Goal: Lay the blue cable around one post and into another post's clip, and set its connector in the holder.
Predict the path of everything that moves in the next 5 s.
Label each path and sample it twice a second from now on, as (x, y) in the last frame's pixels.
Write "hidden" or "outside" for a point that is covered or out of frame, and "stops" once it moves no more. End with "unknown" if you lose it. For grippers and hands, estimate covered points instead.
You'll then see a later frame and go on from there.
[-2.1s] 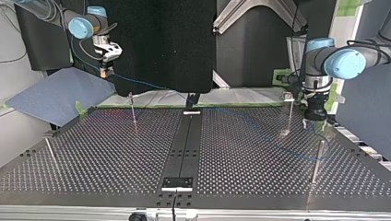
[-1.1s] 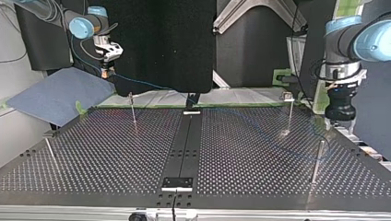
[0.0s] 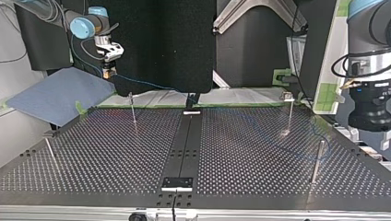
robot's left gripper: (370, 142) (340, 131) (322, 120) (332, 119) (328, 119) (328, 118) (335, 115) (339, 111) stops

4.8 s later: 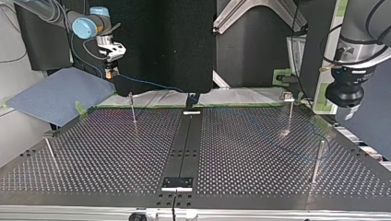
robot's left gripper: (340, 110) (337, 115) (329, 115) (298, 107) (264, 95) (242, 82) (230, 78) (218, 75) (203, 67) (187, 61) (188, 64)

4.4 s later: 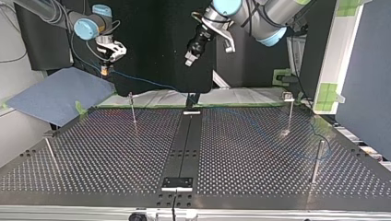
robot's left gripper: (188, 61) (188, 65) (188, 69) (180, 81) (172, 89) (179, 81) (180, 79) (181, 75) (179, 81) (174, 85) (174, 88)

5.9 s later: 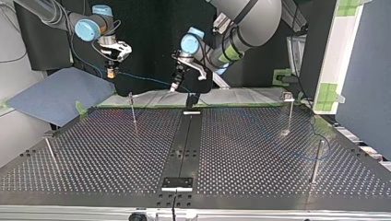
robot's left gripper: (174, 89) (171, 86) (170, 86) (170, 86) (170, 86) (170, 86) (164, 87) (155, 83) (150, 81) stops
robot's right gripper: (113, 73) (111, 73) (111, 74) (112, 73) (112, 74) (112, 73) (110, 74) (104, 80) (101, 81) stops

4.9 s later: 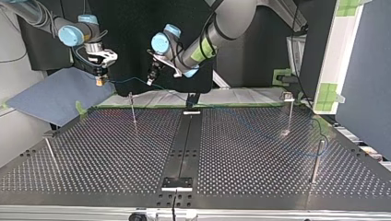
robot's left gripper: (149, 84) (148, 83) (146, 85) (142, 87) (141, 88) (141, 88) (142, 90) (144, 92) (145, 90) (146, 89) (148, 84)
robot's right gripper: (102, 81) (93, 80) (90, 83) (88, 83) (83, 82) (82, 84) (79, 85) (79, 85) (82, 86) (89, 87) (96, 82)

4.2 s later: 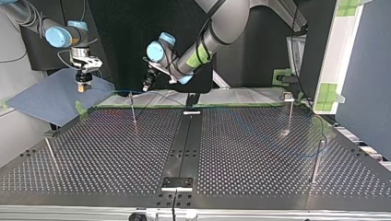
blue cable: (208, 107) (210, 106) (212, 105) (214, 104) (215, 103) (215, 103) (216, 102) (216, 103) (215, 102) (214, 103) (212, 103)
robot's left gripper: (145, 90) (145, 89) (152, 78) (153, 79) (153, 86) (155, 90) (153, 89) (152, 88) (148, 86) (144, 88) (144, 88)
robot's right gripper: (85, 88) (92, 85) (95, 82) (96, 82) (97, 82) (97, 82) (97, 82) (97, 82) (96, 82) (92, 83) (89, 84)

